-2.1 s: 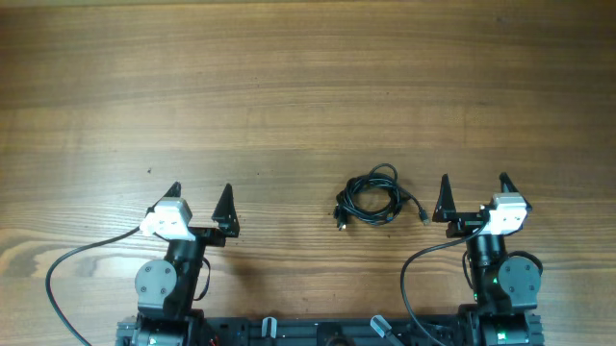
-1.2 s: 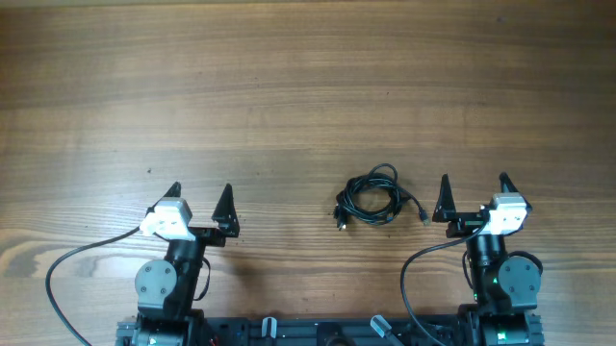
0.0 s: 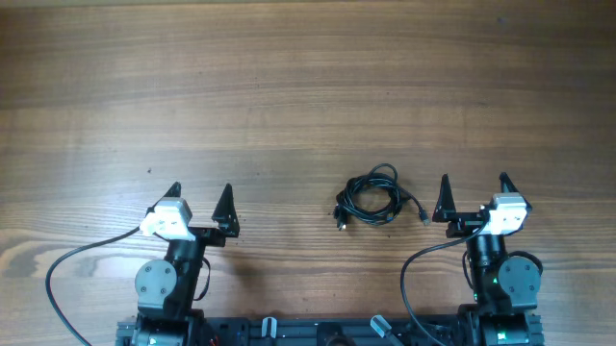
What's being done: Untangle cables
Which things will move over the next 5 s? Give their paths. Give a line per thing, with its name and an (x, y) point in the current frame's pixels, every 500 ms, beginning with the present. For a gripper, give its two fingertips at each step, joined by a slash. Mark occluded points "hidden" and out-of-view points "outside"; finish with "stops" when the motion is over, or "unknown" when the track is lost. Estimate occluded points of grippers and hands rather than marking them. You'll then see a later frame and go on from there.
shorter black cable: (373, 197) (373, 197) (373, 197) (373, 197) (373, 197) (373, 197) (374, 197) (373, 192) (368, 178) (362, 163) (363, 156)
longer black cable: (373, 198) (373, 198) (373, 198) (373, 198) (373, 198) (373, 198) (374, 198) (373, 193) (368, 178) (362, 163) (363, 155)
robot's left gripper: (180, 184)/(228, 185) (180, 184)/(228, 185) (188, 183)/(235, 188) (195, 165)/(243, 171) (240, 132)/(284, 137) (306, 174)/(331, 172) (341, 205)/(353, 199) (346, 206)/(348, 205) (352, 175)/(352, 175) (350, 144)/(350, 144) (349, 134)/(349, 134)
robot's right gripper: (446, 176)/(500, 174) (446, 176)/(500, 174) (433, 180)/(486, 172) (424, 174)/(477, 156) (413, 133)/(461, 113) (408, 113)/(450, 104) (420, 106)/(457, 110) (420, 109)/(457, 113) (423, 110)/(453, 114) (398, 127)/(412, 122) (384, 138)/(393, 134)

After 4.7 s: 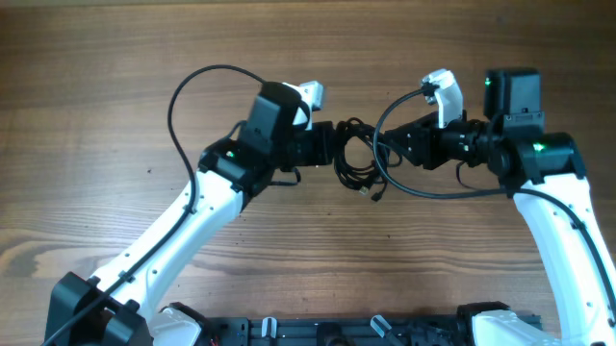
shorter black cable: (360, 158) (366, 155) (371, 152) (405, 145) (424, 140) (427, 147) (436, 160) (429, 168) (401, 176) (399, 190) (400, 193)
longer black cable: (360, 157) (364, 154) (369, 151) (396, 143) (413, 137) (402, 143) (407, 156) (411, 160) (392, 164) (397, 178) (400, 181)
robot's left gripper: (344, 140)/(345, 140) (353, 135)/(354, 135) (342, 136)/(342, 136) (339, 136)/(339, 136) (339, 132)/(339, 132) (311, 142)/(311, 142) (286, 142)/(286, 142) (294, 151)/(325, 148) (275, 150)/(304, 140) (307, 163)/(332, 159) (362, 182)/(383, 184)
robot's right gripper: (387, 136)/(400, 130) (379, 141)/(386, 138) (385, 130)/(386, 130) (472, 114)/(472, 114) (480, 117)/(480, 117) (492, 125)/(492, 125) (496, 129)/(496, 130) (461, 129)/(462, 129) (395, 125)/(408, 129) (420, 111)/(452, 133) (437, 113)/(469, 135)

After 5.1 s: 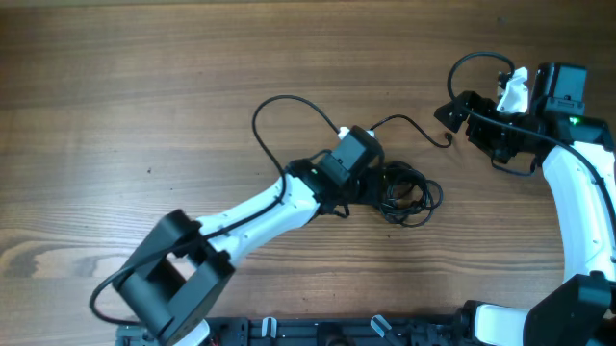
shorter black cable: (400, 193) (400, 193) (400, 193) (402, 190) (404, 187) (405, 184) (376, 163) (387, 151) (396, 151) (396, 140) (398, 136)
longer black cable: (400, 181) (400, 181) (400, 181) (402, 179) (404, 178) (406, 177) (381, 150) (388, 139) (397, 137) (395, 128) (394, 123)
robot's left gripper: (366, 186)/(387, 188) (365, 187)/(390, 190) (356, 190)/(379, 193) (367, 181)/(387, 184) (366, 168)/(387, 173) (377, 170)/(377, 170) (362, 139)/(362, 139) (373, 125)/(373, 125) (383, 123)/(383, 123) (382, 110)/(382, 110) (373, 108)/(373, 108)
robot's right gripper: (437, 114)/(469, 136) (436, 117)/(469, 139) (434, 138)/(469, 158) (434, 139)/(469, 159) (435, 140)/(472, 158) (436, 141)/(473, 159) (430, 126)/(452, 132) (420, 123)/(434, 129) (382, 135)/(398, 142) (383, 134)/(396, 140) (385, 128)/(386, 129)

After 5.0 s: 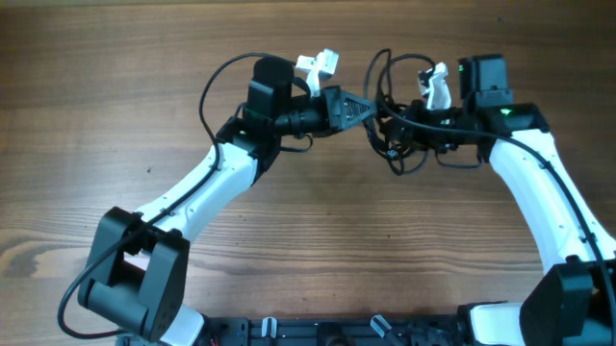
shorter black cable: (398, 136) (421, 119) (439, 116) (407, 146) (390, 157) (383, 154) (378, 150) (367, 141) (357, 139) (365, 157) (371, 171)
longer black cable: (394, 123) (401, 116) (414, 114) (391, 147) (380, 159) (377, 155) (376, 151) (373, 144) (370, 144) (381, 159) (391, 172)
robot's left gripper: (373, 108)/(373, 108) (351, 121)/(351, 121) (343, 126)/(343, 126) (327, 116)/(354, 116) (331, 129)/(364, 136) (347, 139)/(374, 143) (351, 133)/(355, 133) (341, 119)/(342, 119) (291, 102)/(291, 102) (291, 103)/(292, 103) (268, 130)/(300, 122)
robot's right gripper: (385, 128)/(386, 129) (453, 105)/(453, 106) (478, 110)/(479, 111) (408, 137)/(409, 137) (404, 130)/(405, 130) (398, 128)/(398, 128) (394, 133)/(395, 134) (412, 148)/(413, 148) (417, 148)/(419, 149) (463, 136)/(464, 137) (426, 138)/(458, 154)

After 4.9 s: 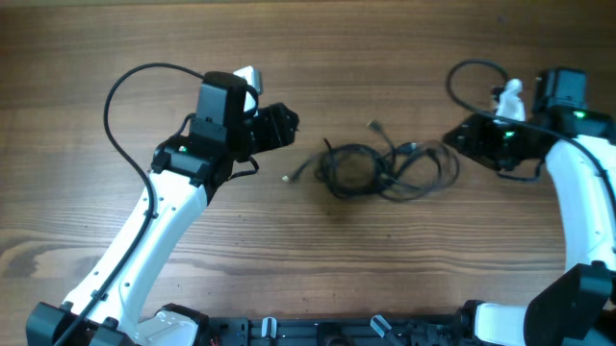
shorter black cable: (371, 171) (373, 173) (370, 173) (366, 173) (366, 171) (354, 157) (346, 149) (344, 143) (332, 116) (328, 105) (323, 105)
longer black cable: (390, 171) (395, 173) (396, 174) (396, 174) (395, 172) (373, 142) (358, 124) (352, 121) (331, 108) (326, 103) (322, 103)
robot's left gripper: (271, 125)/(297, 119) (303, 138)/(329, 139) (370, 170)/(392, 189) (377, 185)/(393, 203) (382, 190)/(384, 193) (374, 154)/(375, 154) (365, 125)/(365, 125) (378, 97)/(378, 97) (345, 36)/(345, 36) (331, 18)/(331, 18) (324, 17)/(324, 17)
robot's right gripper: (442, 139)/(459, 149) (445, 128)/(480, 152) (454, 128)/(488, 153) (454, 128)/(488, 153) (453, 129)/(488, 153) (433, 128)/(468, 148) (395, 119)/(412, 128) (368, 108)/(382, 117) (425, 99)/(426, 99) (372, 95)/(378, 89) (327, 102)/(328, 90)

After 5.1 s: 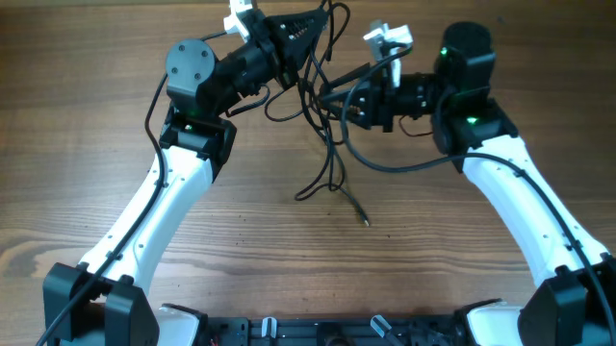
shorter black cable: (322, 106) (347, 136) (372, 166) (364, 159) (358, 159) (356, 144) (327, 112) (270, 90) (254, 101) (277, 85) (286, 92)
longer black cable: (321, 104) (353, 127) (385, 150) (379, 149) (368, 142) (382, 137) (382, 134) (371, 135) (368, 140) (362, 145) (358, 143)
robot's left gripper: (324, 17)/(324, 16) (283, 98)/(300, 81) (327, 106)/(346, 105) (359, 139)/(381, 134) (357, 152)/(378, 147) (325, 137)/(325, 137) (224, 67)/(224, 67) (152, 61)/(152, 61) (264, 83)/(264, 83) (253, 39)/(253, 39) (263, 51)/(263, 51)
robot's right gripper: (319, 103)/(320, 93) (335, 110)/(335, 110) (391, 92)/(391, 92) (383, 93)/(384, 93) (394, 69)/(395, 69) (515, 50)/(516, 51) (520, 86)/(521, 87) (487, 79)/(488, 79) (386, 68)/(387, 68) (359, 79)/(379, 84) (339, 74)/(367, 81)

